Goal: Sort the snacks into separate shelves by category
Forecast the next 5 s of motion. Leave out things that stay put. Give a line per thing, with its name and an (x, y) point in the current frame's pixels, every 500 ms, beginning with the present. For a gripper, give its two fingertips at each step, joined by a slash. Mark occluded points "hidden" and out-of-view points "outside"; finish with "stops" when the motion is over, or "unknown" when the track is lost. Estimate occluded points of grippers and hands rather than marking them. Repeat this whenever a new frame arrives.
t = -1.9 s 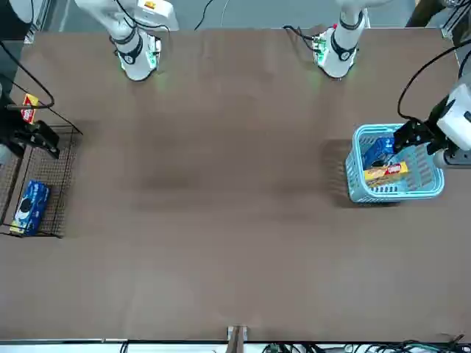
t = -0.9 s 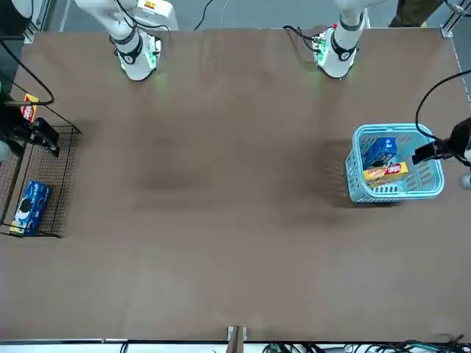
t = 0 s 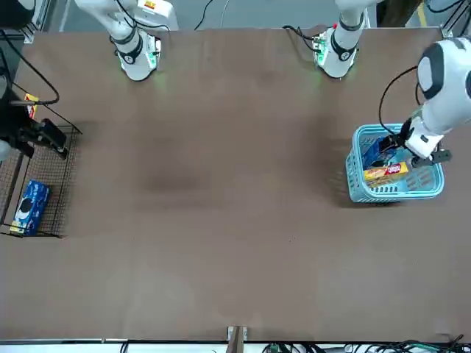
small blue cookie box: (379, 152) (379, 152) (385, 151) (391, 150) (407, 144) (341, 149) (277, 154) (240, 152) (220, 149) (214, 150) (211, 149)
left gripper: (66, 157)/(66, 140) (66, 161)/(66, 143) (70, 160)/(71, 143) (74, 160)/(75, 143) (77, 159)/(77, 143) (77, 158)/(78, 143) (80, 155)/(81, 140) (81, 155)/(81, 138) (85, 159)/(84, 143) (94, 161)/(94, 146) (95, 163)/(96, 148)
right gripper: (380, 152)/(382, 143) (380, 152)/(382, 141) (387, 149)/(388, 138) (393, 147)/(394, 136) (408, 139)/(411, 127) (344, 147)/(346, 135) (279, 159)/(277, 143) (238, 155)/(236, 141) (215, 148)/(217, 138) (208, 149)/(213, 138) (206, 148)/(210, 137)

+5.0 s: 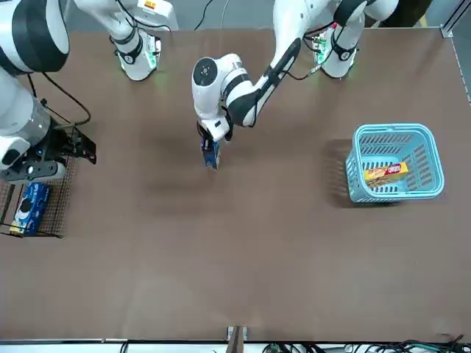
small blue cookie box: (211, 149) (211, 149) (211, 149) (211, 149) (211, 149) (211, 149) (211, 149) (211, 149) (211, 149) (211, 149) (168, 159)
left gripper: (95, 163)/(96, 148) (113, 166)/(115, 152) (145, 160)/(149, 149) (177, 151)/(181, 140) (197, 147)/(201, 135) (212, 139)/(217, 129) (218, 134)/(225, 124) (219, 136)/(228, 126) (217, 139)/(227, 130) (210, 143)/(224, 135) (169, 155)/(176, 145)
right gripper: (206, 148)/(210, 137) (215, 156)/(217, 135) (236, 159)/(238, 136) (283, 166)/(283, 142) (364, 173)/(359, 148) (409, 172)/(398, 139) (407, 171)/(395, 139) (404, 174)/(393, 145) (400, 178)/(390, 152) (393, 183)/(383, 157) (393, 184)/(384, 159)

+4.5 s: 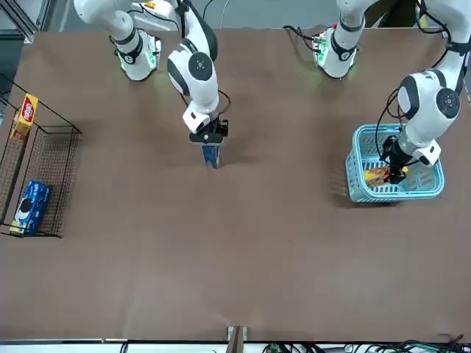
small blue cookie box: (211, 149) (168, 159) (126, 169) (88, 175) (68, 168) (53, 166) (38, 161) (41, 161) (46, 164) (50, 168) (49, 173)
yellow and red wafer box: (386, 174) (386, 175) (386, 175) (386, 176) (386, 176) (387, 177) (391, 170) (395, 159) (385, 150) (323, 146) (263, 152)
left gripper: (210, 143)/(224, 135) (169, 155)/(176, 145) (128, 167)/(128, 154) (93, 175)/(86, 161) (73, 168)/(68, 154) (59, 164)/(51, 149) (44, 158)/(34, 144) (43, 157)/(31, 142) (46, 157)/(31, 140) (51, 160)/(36, 146) (59, 164)/(44, 150)
right gripper: (393, 183)/(383, 157) (393, 184)/(384, 159) (393, 186)/(384, 162) (393, 187)/(384, 163) (392, 184)/(387, 165) (394, 184)/(390, 167) (402, 178)/(398, 160) (410, 169)/(407, 149) (402, 163)/(401, 139) (335, 160)/(338, 137) (272, 165)/(274, 143)

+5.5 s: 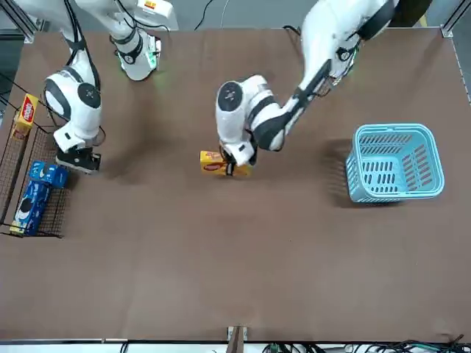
yellow and red wafer box: (225, 164) (214, 165) (209, 167) stops
left gripper: (79, 171)/(65, 157) (100, 181)/(87, 168) (113, 188)/(107, 175) (120, 191)/(116, 179) (130, 189)/(130, 166) (146, 179)/(146, 156) (154, 185)/(159, 163) (158, 185)/(163, 163) (166, 177)/(172, 154) stops
right gripper: (230, 175)/(230, 155) (218, 175)/(219, 156) (213, 176)/(214, 157) (212, 183)/(213, 156) (216, 191)/(216, 161) (258, 216)/(258, 185) (316, 224)/(318, 196) (362, 214)/(364, 198) (372, 201)/(371, 190) (383, 180)/(383, 167) (385, 157)/(385, 140)

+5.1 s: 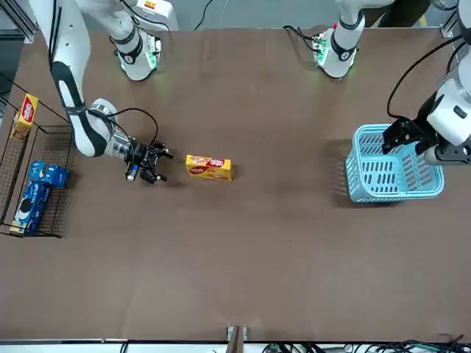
yellow and red wafer box: (209, 168) (209, 168) (209, 168) (209, 169) (208, 170) (209, 170) (197, 178) (162, 179) (130, 176) (86, 165) (43, 159)
left gripper: (166, 179)/(173, 157) (172, 180)/(178, 158) (177, 181)/(183, 159) (182, 183)/(186, 158) (188, 182)/(188, 162) (188, 178)/(187, 168) (177, 182)/(175, 172) (145, 178)/(144, 171) (118, 173)/(118, 166) (82, 161)/(83, 155) (48, 154)/(49, 147)
right gripper: (384, 153)/(384, 135) (394, 152)/(395, 135) (399, 154)/(400, 137) (398, 157)/(399, 139) stops

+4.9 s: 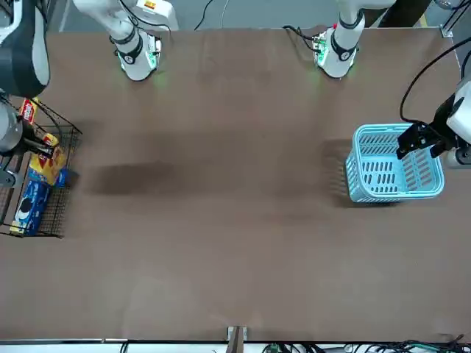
yellow and red wafer box: (47, 160) (28, 154) (10, 154) (1, 160) hidden hidden hidden hidden (7, 179) stops
left gripper: (52, 154)/(53, 148) (33, 152)/(34, 145) (15, 150)/(17, 143) (4, 153)/(6, 146) outside outside outside outside (21, 174)/(22, 166) (45, 183)/(44, 174) (63, 191)/(66, 178)

